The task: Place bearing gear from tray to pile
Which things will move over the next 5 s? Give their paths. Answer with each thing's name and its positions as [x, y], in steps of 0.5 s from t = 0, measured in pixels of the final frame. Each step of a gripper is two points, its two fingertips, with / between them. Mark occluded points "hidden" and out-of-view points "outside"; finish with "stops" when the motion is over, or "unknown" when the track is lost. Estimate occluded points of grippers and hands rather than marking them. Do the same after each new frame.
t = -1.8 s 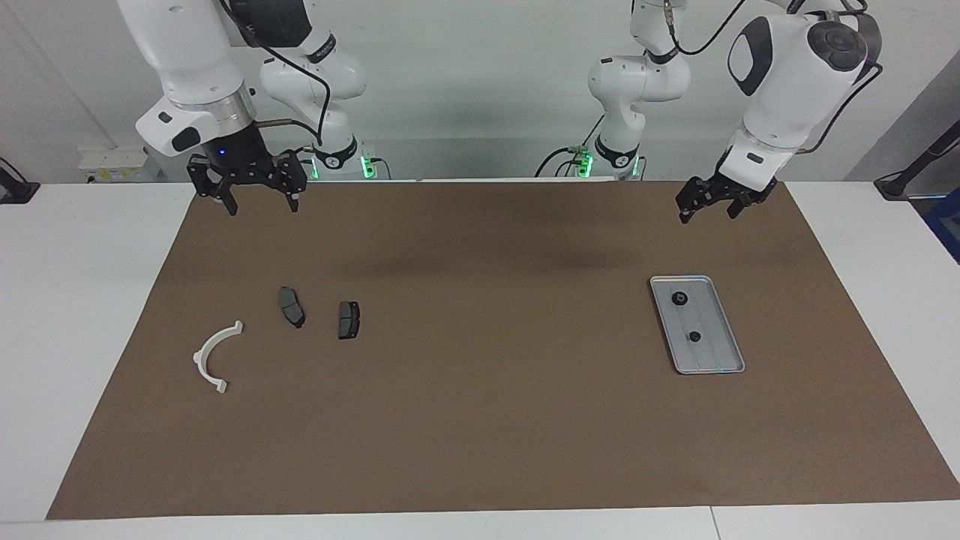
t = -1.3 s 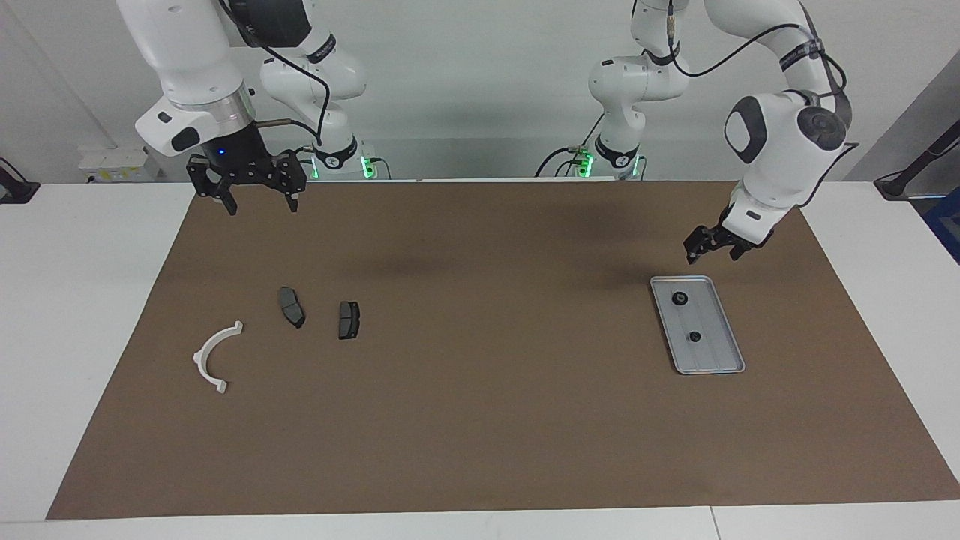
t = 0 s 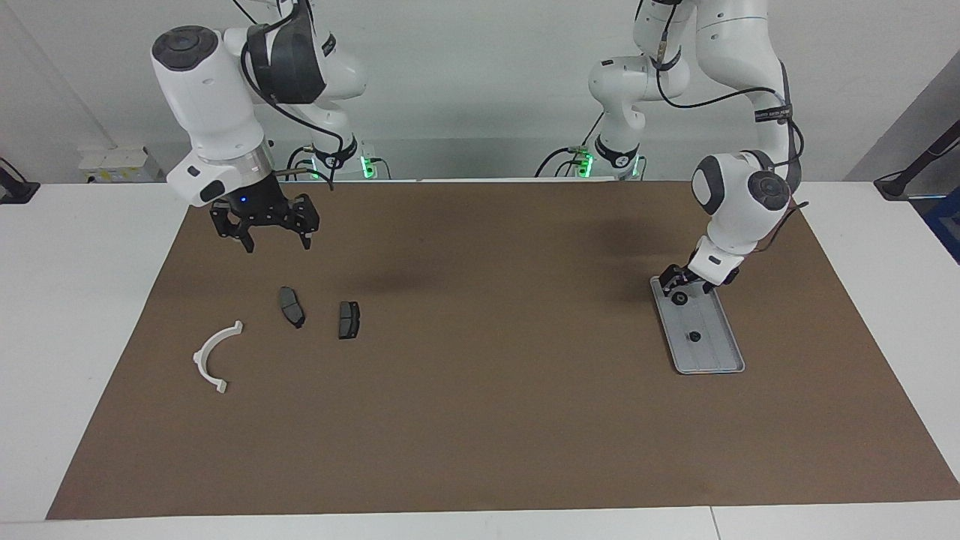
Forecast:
larger black bearing gear: [679, 299] [679, 299] [679, 299] [679, 299] [688, 293] [628, 277] [555, 274] [518, 283] [510, 291] stops
robot's left gripper: [668, 295]/[704, 292] [668, 295]/[704, 292] [665, 296]/[701, 293] [667, 298]/[695, 296] [677, 297]/[690, 296] [640, 280]/[655, 276] [526, 265]/[540, 260] [509, 290]/[521, 285] [501, 296]/[516, 290] [515, 300]/[550, 286] [663, 292]/[704, 283]
robot's right gripper: [253, 249]/[305, 246] [266, 283]/[316, 279] [277, 307]/[325, 304] [281, 307]/[329, 304] [281, 307]/[328, 304] [281, 307]/[329, 304] [281, 307]/[328, 304] [279, 307]/[326, 304] [275, 308]/[323, 305] stops

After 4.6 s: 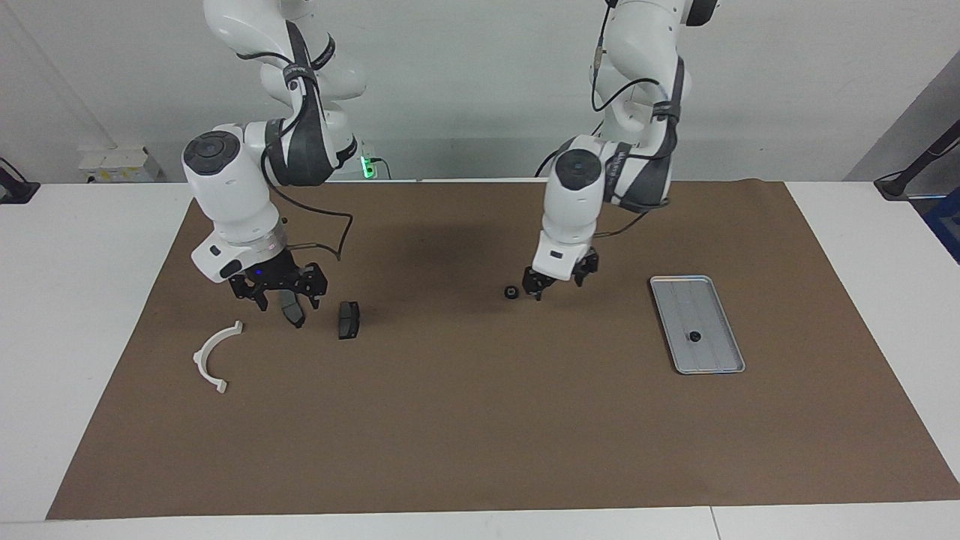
smaller black bearing gear: [694, 336] [694, 336] [694, 336] [694, 336] [694, 336] [694, 336] [694, 336] [698, 331] [713, 315] [713, 302] [710, 301]
robot's left gripper: [538, 299]/[575, 285] [686, 292]/[728, 283] [707, 310]/[747, 303] [692, 327]/[726, 322] [688, 333]/[722, 327] [683, 334]/[716, 328] [685, 335]/[707, 332] [691, 335]/[700, 333] [705, 318]/[714, 317] [712, 296]/[722, 294] [705, 298]/[715, 296]
robot's right gripper: [266, 308]/[314, 306] [273, 307]/[321, 305] [293, 304]/[339, 304] [320, 298]/[365, 302] [392, 283]/[431, 296] [443, 263]/[479, 279] [474, 260]/[508, 277] [513, 279]/[545, 299] [506, 284]/[537, 305] [501, 285]/[531, 305] [499, 288]/[527, 306]

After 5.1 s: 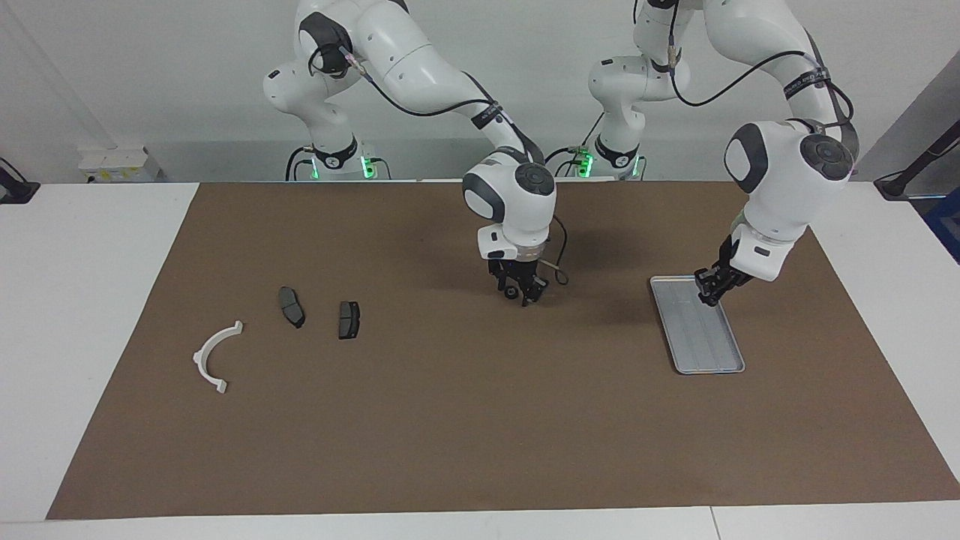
larger black bearing gear: [511, 293] [511, 293] [493, 291] [391, 290] [284, 326] [277, 365] [277, 385] stops
smaller black bearing gear: [710, 301] [703, 301] [689, 306] [605, 295] [524, 287] [518, 307] stops
robot's left gripper: [705, 299]/[715, 297] [700, 300]/[709, 297] [685, 304]/[693, 301] [584, 290]/[593, 286] [519, 289]/[527, 285] [512, 310]/[520, 306] [505, 308]/[529, 298] [617, 308]/[657, 293] [723, 250]/[769, 239] [733, 202]/[779, 192] [726, 208]/[772, 200]
robot's right gripper: [502, 290]/[525, 305] [507, 294]/[519, 302] [489, 293]/[502, 300] [375, 282]/[393, 285] [276, 330]/[295, 328] [269, 371]/[286, 369] [270, 389]/[287, 387] [267, 389]/[293, 385] [257, 364]/[305, 355] [276, 323]/[326, 314] [368, 264]/[416, 269]

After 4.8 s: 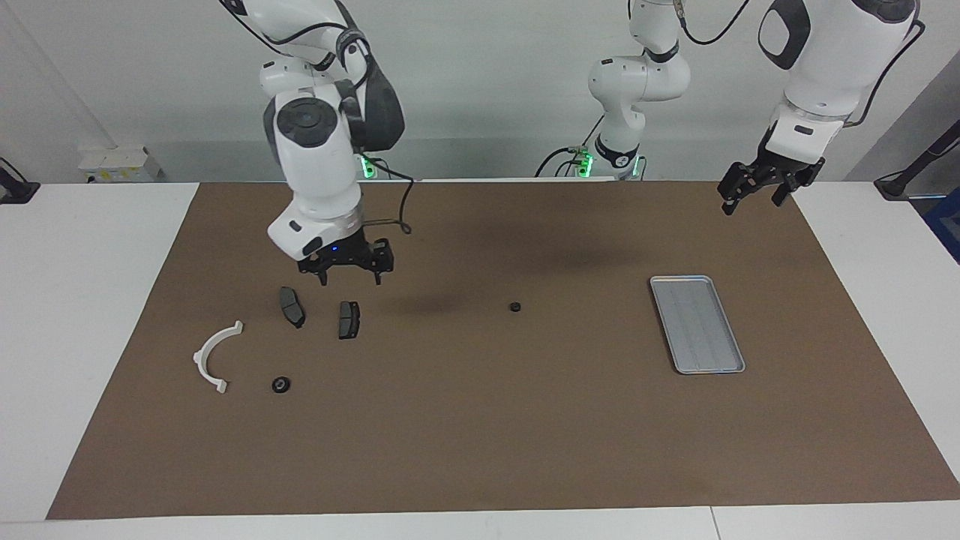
robot's left gripper: [731, 211]/[776, 202] [723, 206]/[769, 199] [719, 205]/[765, 199] [710, 204]/[755, 200] stops
robot's right gripper: [329, 281]/[379, 281] [397, 252]/[442, 261] [466, 239]/[505, 252] [496, 242]/[532, 256] [506, 260]/[539, 277] [493, 292]/[525, 312] [496, 290]/[528, 310] [498, 291]/[529, 309] [504, 299]/[522, 310] stops

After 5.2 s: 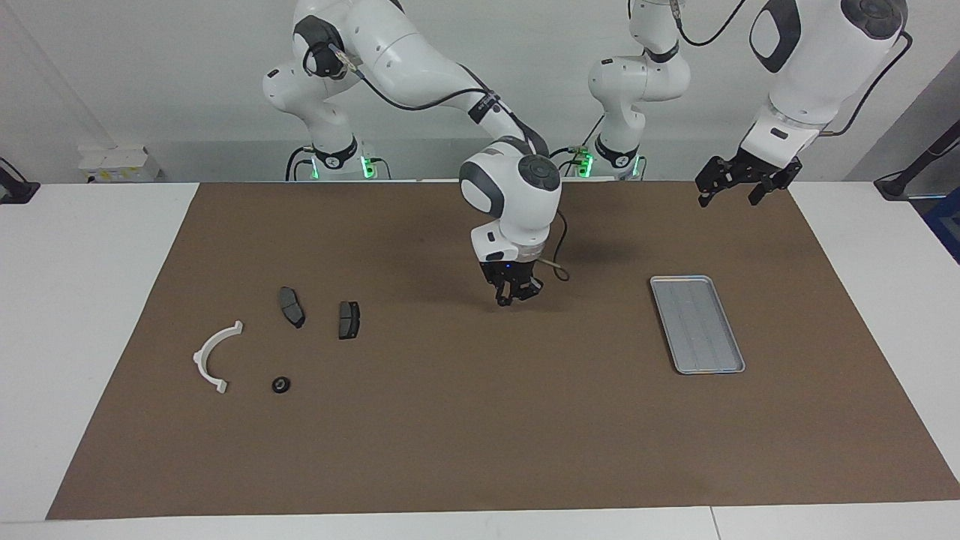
smaller black bearing gear: [504, 301] [419, 310] [365, 344] [331, 381] [334, 390] stops
robot's right gripper: [499, 299]/[508, 303] [415, 302]/[426, 305] [337, 346]/[349, 346] [326, 380]/[337, 380] [329, 389]/[340, 388] [326, 389]/[344, 388] [310, 385]/[354, 384] [297, 370]/[343, 370] [276, 327]/[326, 329] [248, 259]/[302, 257] [243, 196]/[299, 195]

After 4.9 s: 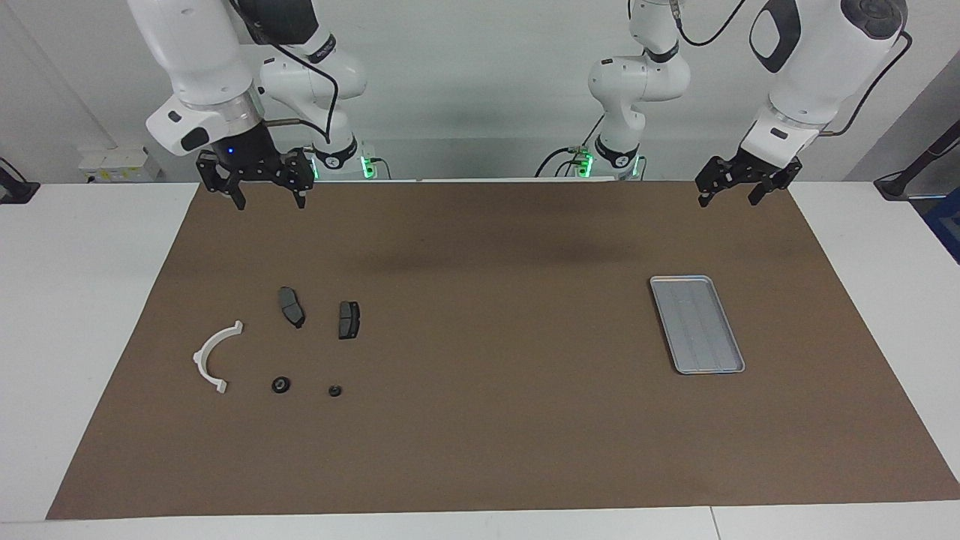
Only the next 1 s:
robot's right gripper: [244, 208]/[300, 207] [237, 192]/[292, 192] [236, 178]/[291, 178]

